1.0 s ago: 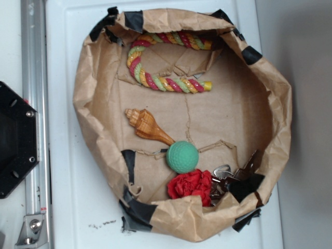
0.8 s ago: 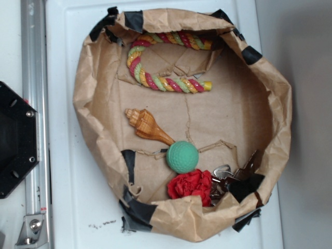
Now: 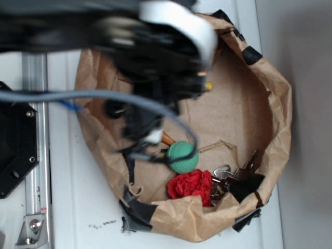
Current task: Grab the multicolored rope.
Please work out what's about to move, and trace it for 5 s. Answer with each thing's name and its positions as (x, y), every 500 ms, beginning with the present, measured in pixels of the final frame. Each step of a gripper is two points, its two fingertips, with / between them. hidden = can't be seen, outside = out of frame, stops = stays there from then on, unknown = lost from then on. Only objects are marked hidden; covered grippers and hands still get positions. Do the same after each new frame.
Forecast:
green dimpled ball: (182, 157) (182, 157) (191, 148) (193, 137) (201, 130) (207, 116) (202, 111) stops
multicolored twisted rope: (165, 63) (165, 63) hidden (165, 61) (164, 64) (165, 66) (168, 66) (173, 67) (175, 72) (177, 74) (177, 75)
robot's right gripper: (163, 59)/(149, 123) (170, 91)/(162, 139) (183, 81)/(175, 126) (188, 65)/(182, 107) (181, 62)/(173, 110) (181, 50)/(180, 98) (184, 55)/(185, 99) (186, 68)/(187, 106) (183, 76)/(185, 101) (180, 81)/(182, 99) (174, 78)/(176, 97)

